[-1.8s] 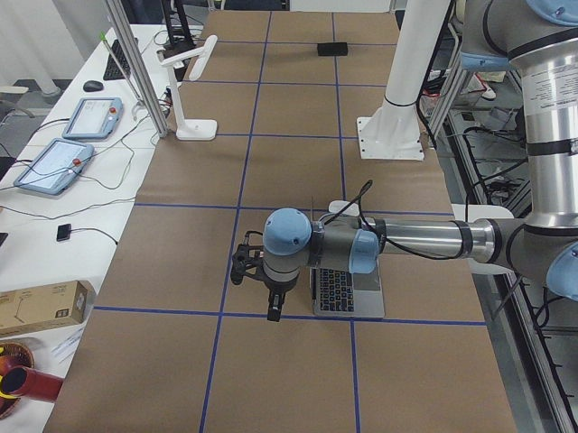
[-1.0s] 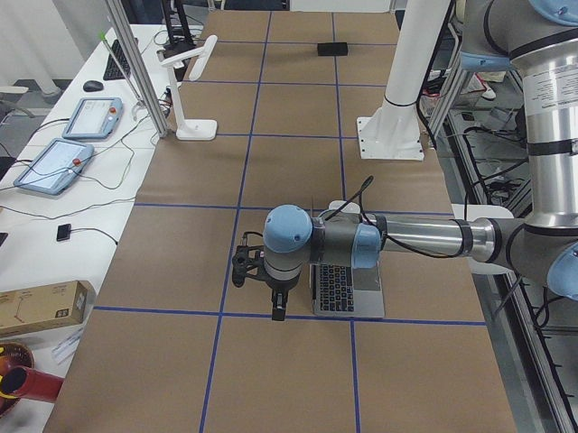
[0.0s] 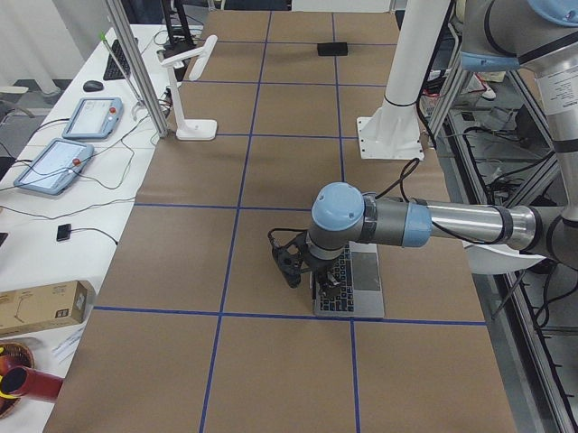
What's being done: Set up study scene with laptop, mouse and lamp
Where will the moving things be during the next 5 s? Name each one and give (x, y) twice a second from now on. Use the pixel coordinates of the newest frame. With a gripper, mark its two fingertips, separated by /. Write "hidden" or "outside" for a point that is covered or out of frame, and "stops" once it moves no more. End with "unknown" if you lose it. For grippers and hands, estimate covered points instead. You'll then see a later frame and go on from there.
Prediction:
grey laptop: (343, 272) (343, 272) (343, 272) (343, 272) (343, 272) (343, 272) (341, 271) (338, 270) (336, 269) (328, 262) (315, 249)
robot's left gripper: (321, 291)/(303, 262) (324, 277)/(298, 253) (321, 263)/(292, 245) (319, 246)/(290, 233) (316, 240)/(287, 230) (315, 242)/(287, 233) (319, 246)/(291, 237) (319, 250)/(300, 244) (312, 244)/(309, 244) (306, 230)/(304, 229) (294, 216)/(292, 216)
robot's right gripper: (289, 12)/(291, 3) (296, 12)/(297, 3) (299, 13)/(301, 4) (300, 13)/(303, 5) (302, 14)/(304, 6) stops

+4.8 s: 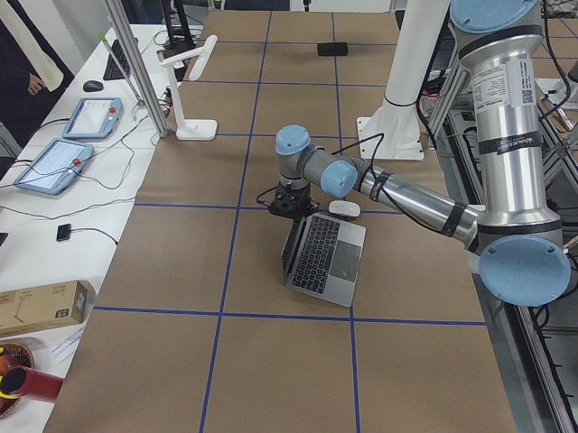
grey laptop: (321, 255) (307, 240) (293, 225) (280, 210) (274, 197) (276, 184) (280, 171) (281, 159) (279, 148) (269, 142) (259, 137)
robot's left gripper: (299, 222)/(297, 221) (286, 207)/(285, 207) (272, 191)/(270, 191) (261, 175)/(260, 174) (255, 162)/(254, 162) (256, 148)/(254, 148) (259, 134)/(257, 134) (263, 125)/(262, 125) (257, 117)/(255, 117) (246, 110)/(245, 110) (239, 105)/(238, 105)

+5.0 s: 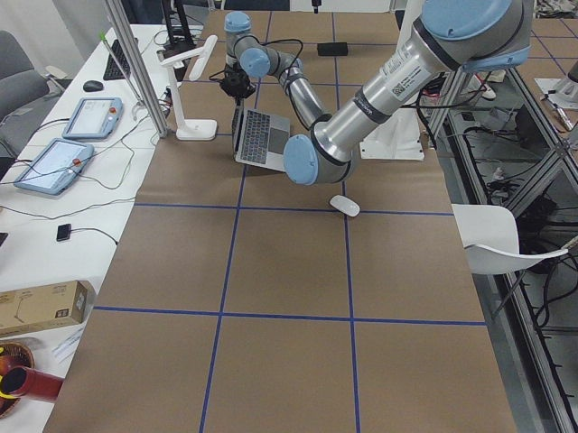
robot's left gripper: (240, 105)/(238, 105) (236, 108)/(235, 107) (238, 113)/(237, 113) (241, 113)/(239, 113) (245, 114)/(235, 111) (252, 110)/(231, 103) (265, 119)/(244, 109) (273, 141)/(255, 127) (269, 169)/(257, 150) (273, 190)/(265, 169) (283, 197)/(278, 174)

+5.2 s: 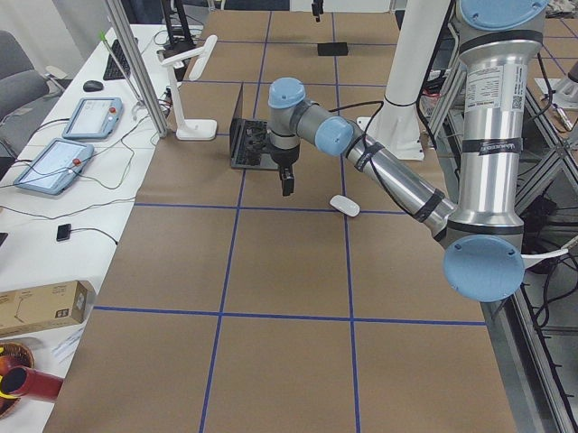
robot's left gripper: (286, 195)/(282, 172) (290, 196)/(287, 173) (290, 197)/(288, 174) (291, 199)/(290, 175) (292, 205)/(292, 181) (292, 210)/(293, 186) (293, 212)/(294, 188) (292, 215)/(294, 190) stops
robot's right gripper: (317, 24)/(321, 17) (323, 32)/(325, 26) (324, 33)/(326, 30) (327, 37)/(328, 34) (330, 41)/(331, 38) (331, 43)/(332, 40) (333, 44)/(333, 41) (333, 46)/(334, 43) (334, 47)/(334, 44) stops

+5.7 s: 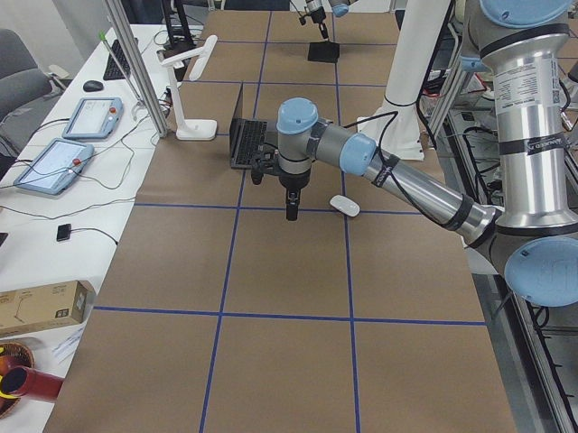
black mouse pad: (323, 51) (315, 52) (306, 55) (296, 58) (292, 64) (290, 74) (289, 83) (288, 93) (289, 103) (289, 111) (289, 111)
robot's left gripper: (291, 219)/(294, 193) (290, 220)/(292, 194) (288, 229)/(290, 203) (282, 245)/(286, 217) (278, 258)/(283, 229) (278, 259)/(283, 230) (277, 260)/(282, 231) (277, 261)/(282, 232) (277, 261)/(282, 232) (269, 248)/(271, 219) (262, 230)/(260, 202)
robot's right gripper: (328, 47)/(328, 47) (319, 46)/(319, 46) (310, 46)/(310, 46) (302, 50)/(302, 50) (296, 59)/(296, 59) (296, 65)/(296, 65) (295, 70)/(295, 70) (291, 74)/(292, 69) (288, 71)/(290, 63) (285, 68)/(287, 60) (281, 67)/(283, 57)

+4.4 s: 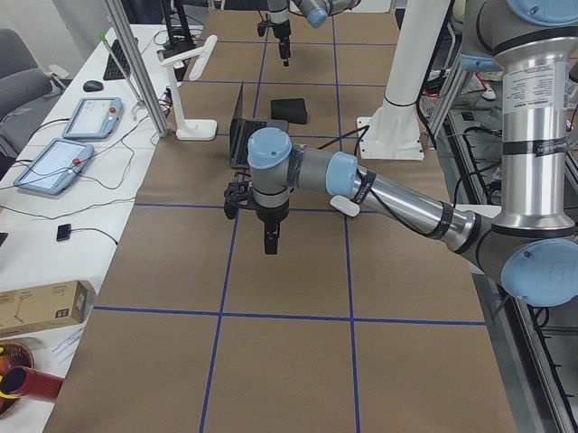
robot's left gripper: (272, 252)/(275, 224) (264, 234)/(262, 206) (261, 217)/(258, 190) (271, 196)/(267, 172) (289, 190)/(289, 169) (303, 190)/(307, 172) (316, 192)/(324, 177) (321, 206)/(330, 191) (324, 210)/(334, 193) (335, 211)/(346, 195) (343, 212)/(353, 197)
robot's right gripper: (286, 68)/(288, 60) (282, 67)/(284, 58) (277, 62)/(278, 53) (279, 52)/(279, 43) (285, 45)/(284, 35) (289, 39)/(287, 29) stops

